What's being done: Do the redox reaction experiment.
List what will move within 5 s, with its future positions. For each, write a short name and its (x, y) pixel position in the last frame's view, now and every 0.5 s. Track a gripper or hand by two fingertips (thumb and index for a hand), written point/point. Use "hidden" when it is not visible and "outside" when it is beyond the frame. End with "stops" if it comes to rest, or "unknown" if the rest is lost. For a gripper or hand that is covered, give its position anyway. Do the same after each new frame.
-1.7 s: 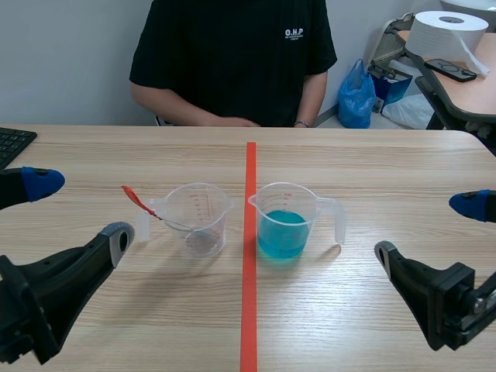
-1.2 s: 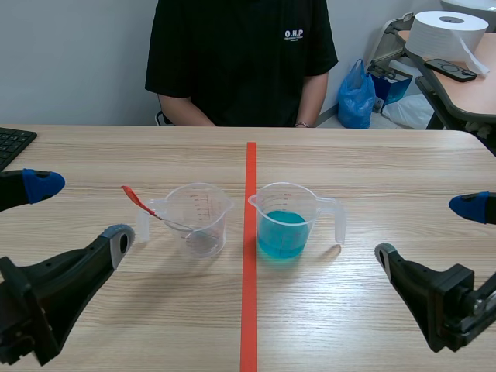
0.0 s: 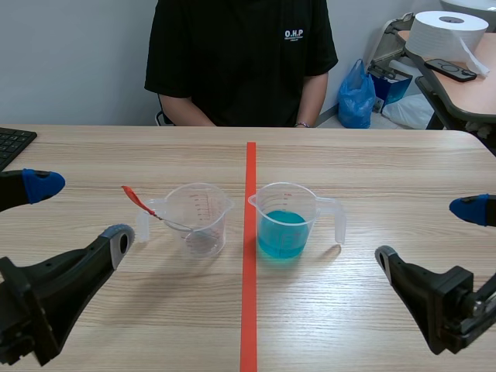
robot's left gripper: (55, 183)/(118, 225) (55, 183)/(118, 225) (55, 183)/(118, 225) (55, 183)/(118, 225) (55, 183)/(118, 225) (35, 197)/(102, 241) outside outside outside outside outside
robot's right gripper: (384, 255)/(451, 212) (384, 255)/(451, 212) (382, 249)/(449, 205) (382, 249)/(449, 205) (343, 225)/(402, 167) (250, 227)/(302, 152) (192, 231)/(245, 161) (143, 226)/(200, 156) (113, 226)/(171, 161) (118, 224)/(174, 164) (140, 195)/(164, 171)

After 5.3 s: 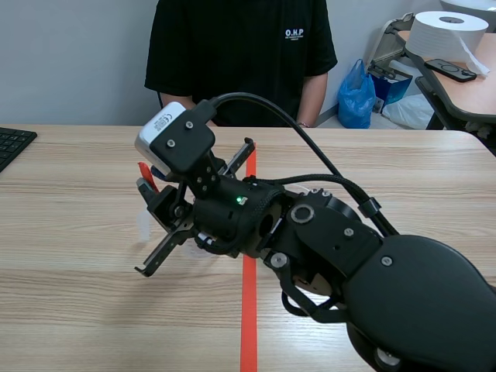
metal strip with red clip: (177, 212) (193, 195) (196, 161) (230, 109) (296, 97) (304, 100) (307, 99) stops
hand on the left: outside outside outside outside outside outside outside (270, 80)/(281, 95) (259, 40)/(275, 45) (254, 11)/(271, 16) (252, 3)/(272, 18)
robot's right gripper: (144, 184)/(155, 173) (174, 164)/(176, 162) (175, 122)/(176, 120) (209, 44)/(210, 43) (286, 19)/(287, 18) (304, 19)/(306, 18) stops

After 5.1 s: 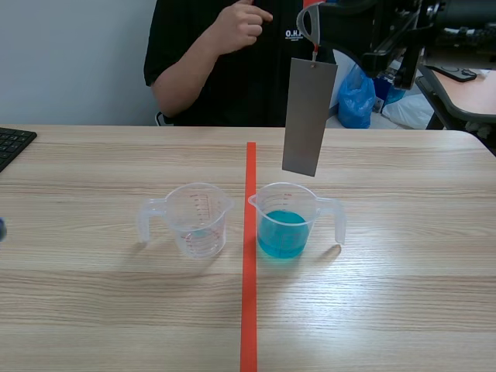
robot's left gripper: outside (115, 127)/(115, 127) (210, 149)/(210, 149) (243, 152)/(243, 152) (262, 149)/(262, 149) (271, 130)/(271, 130) (272, 128)/(272, 128) (270, 129)/(270, 129) (270, 130)/(270, 130) (233, 138)/(233, 138) (104, 201)/(104, 201)

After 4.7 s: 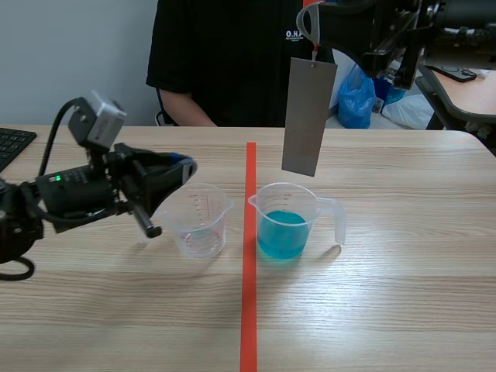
metal strip with red clip: (308, 97) (308, 97) (308, 97) (305, 116) (300, 139) (292, 173) (291, 183) (291, 184) (291, 184) (291, 184) (296, 158)
robot's left gripper: (188, 163)/(188, 163) (60, 222)/(60, 222) outside outside outside outside outside outside outside outside outside
robot's right gripper: (306, 20)/(307, 20) (306, 20)/(307, 20) (306, 21)/(307, 20) (301, 31)/(302, 31) (295, 82)/(296, 82) (284, 129)/(285, 128) (286, 138)/(287, 138) (286, 138)/(287, 138) (286, 138)/(287, 138) (286, 138)/(287, 138) (289, 116)/(290, 115)

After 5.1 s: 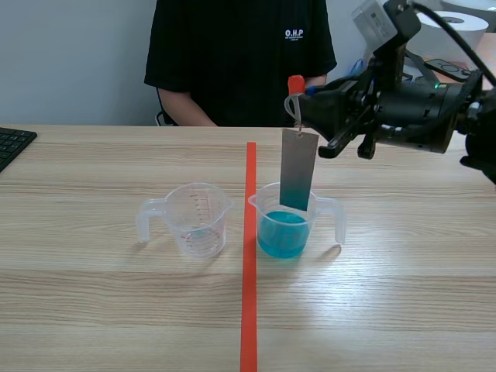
metal strip with red clip: (297, 152) (296, 119) (298, 103) (301, 98) (303, 95) stops
robot's left gripper: outside outside outside outside (81, 210)/(81, 210) (167, 174)/(167, 174) (206, 170)/(206, 170) (242, 166)/(242, 166) (252, 154)/(252, 154) stops
robot's right gripper: (290, 104)/(291, 103) (280, 56)/(281, 55) (298, 11)/(299, 10) (298, 15)/(299, 14) stops

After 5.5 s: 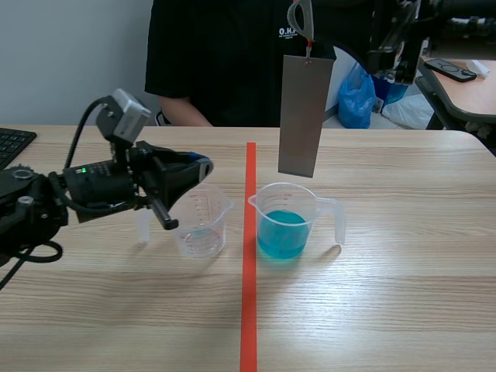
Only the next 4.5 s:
metal strip with red clip: (303, 95) (303, 95) (304, 95) (304, 109) (295, 134) (281, 168) (282, 176) (283, 185) (284, 193) (289, 191)
robot's left gripper: (206, 162)/(206, 162) (32, 237)/(32, 237) outside outside outside stops
robot's right gripper: (298, 15)/(299, 14) (298, 16)/(299, 15) (299, 17)/(300, 16) (305, 31)/(306, 30) (284, 72)/(285, 71) (274, 123)/(275, 122) (273, 151)/(274, 150) stops

